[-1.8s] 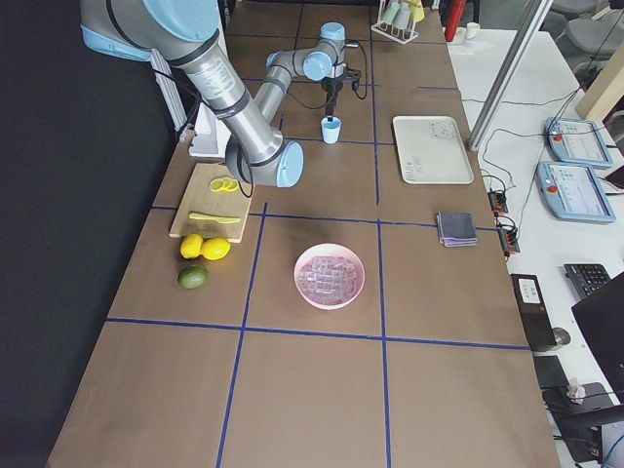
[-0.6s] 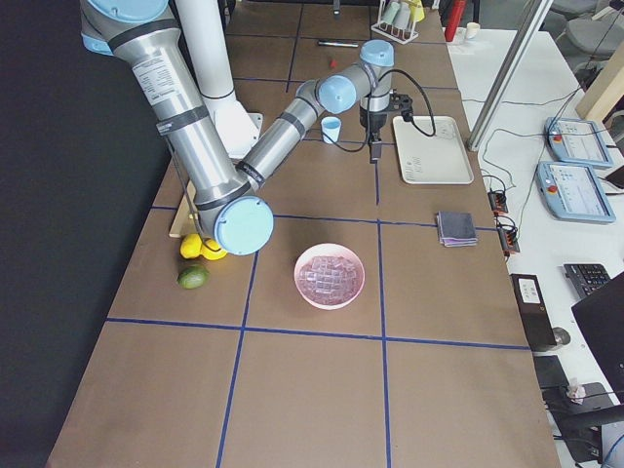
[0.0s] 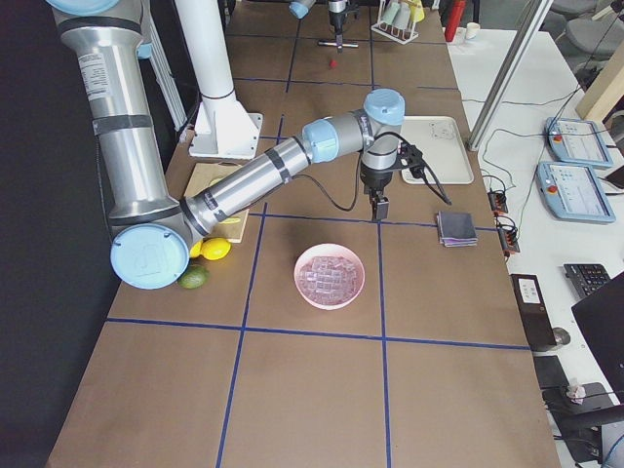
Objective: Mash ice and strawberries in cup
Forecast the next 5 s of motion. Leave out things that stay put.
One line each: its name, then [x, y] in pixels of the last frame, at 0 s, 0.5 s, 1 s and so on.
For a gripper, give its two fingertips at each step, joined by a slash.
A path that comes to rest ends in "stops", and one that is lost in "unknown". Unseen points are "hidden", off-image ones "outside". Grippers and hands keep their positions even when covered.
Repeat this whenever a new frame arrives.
red strawberry: [333, 63] [333, 63] [333, 63] [333, 63] [333, 63] [335, 64] [339, 64] [343, 65] [345, 86] [347, 113] [343, 118]
robot's left gripper: [338, 44]/[338, 53] [335, 57]/[335, 67] [331, 60]/[331, 70] [331, 60]/[331, 70] [331, 61]/[331, 70] [332, 64]/[332, 68] [336, 55]/[337, 58] [343, 64]/[344, 68] [346, 102]/[348, 106] [345, 119]/[347, 123] [341, 117]/[342, 121]
robot's right gripper: [368, 195]/[376, 220] [352, 226]/[359, 255] [350, 229]/[358, 257] [352, 226]/[360, 254] [352, 226]/[360, 255] [352, 226]/[360, 255] [351, 229]/[358, 257] [345, 237]/[351, 267] [341, 256]/[347, 289] [336, 267]/[341, 301] [336, 266]/[341, 300]

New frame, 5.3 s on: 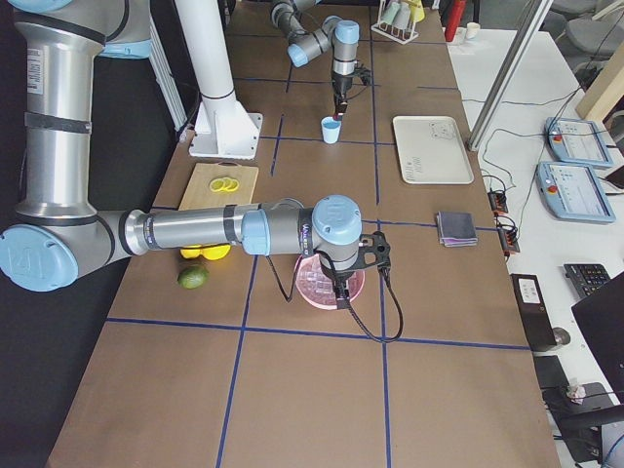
robot's left gripper: [335, 118]/[337, 122] [330, 120]/[331, 124] [330, 120]/[331, 125] [329, 113]/[333, 124] [340, 93]/[345, 103] [352, 68]/[356, 78] [360, 34]/[361, 44] [353, 15]/[352, 25] [350, 24]/[352, 33] [345, 37]/[346, 46] [343, 41]/[343, 50]
robot's right gripper: [337, 266]/[342, 300] [337, 266]/[342, 300] [337, 266]/[342, 300] [338, 266]/[343, 300] [337, 270]/[343, 304] [335, 295]/[342, 330] [339, 298]/[344, 334] [341, 296]/[345, 332] [343, 295]/[347, 330] stops

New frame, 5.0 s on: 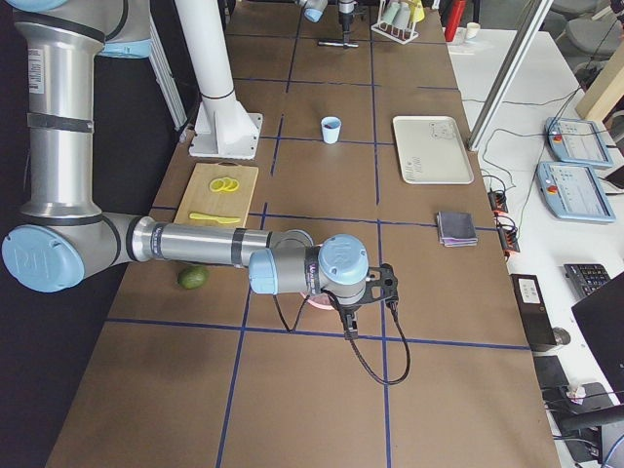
steel muddler with black tip: [337, 43] [338, 43] [339, 43] [340, 43] [349, 43] [359, 43] [358, 48] [356, 54] [355, 60] [346, 70] [341, 80]
robot's left gripper: [343, 41]/[343, 50] [342, 42]/[343, 50] [342, 46]/[342, 49] [346, 45]/[346, 47] [359, 38]/[357, 41] [367, 43]/[364, 46] [370, 41]/[367, 44] [362, 49]/[357, 51] [361, 56]/[357, 58] [352, 66]/[348, 67] [350, 77]/[345, 79]
robot's right gripper: [345, 294]/[350, 329] [347, 293]/[351, 328] [347, 292]/[352, 328] [347, 292]/[352, 327] [348, 290]/[353, 325] [346, 286]/[351, 321] [347, 283]/[352, 318] [352, 280]/[357, 316] stops

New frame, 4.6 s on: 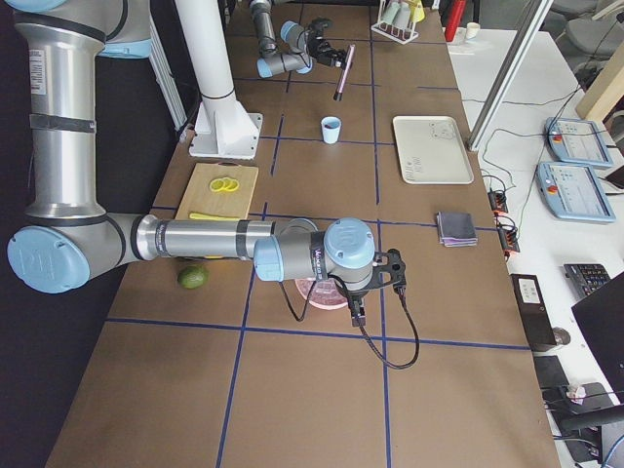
steel muddler with black tip: [344, 72] [341, 82] [337, 92] [336, 98] [336, 102] [336, 105] [337, 106] [338, 106] [343, 100] [353, 86] [363, 73]
robot's left gripper: [351, 68]/[346, 70] [350, 81]/[345, 82] [344, 89]/[340, 91] [342, 93]/[337, 95] [342, 95]/[337, 97] [343, 100]/[338, 102] [343, 102]/[339, 104] [344, 102]/[340, 105] [349, 97]/[344, 99] [353, 76]/[348, 78] [365, 67]/[361, 67]

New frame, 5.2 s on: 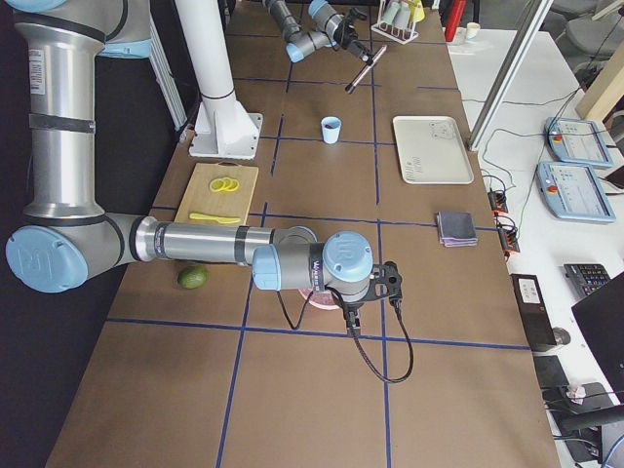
steel muddler with black tip: [367, 68] [363, 55] [359, 42] [352, 38] [344, 36] [341, 38] [338, 41] stops
robot's left gripper: [373, 67]/[370, 67] [378, 62]/[378, 61] [363, 44]/[365, 44] [353, 40]/[353, 42] [348, 38]/[348, 41] [344, 39]/[344, 42] [342, 42]/[342, 46] [342, 41]/[342, 47] [343, 37]/[341, 47] [349, 15]/[344, 24] outside/[346, 2]

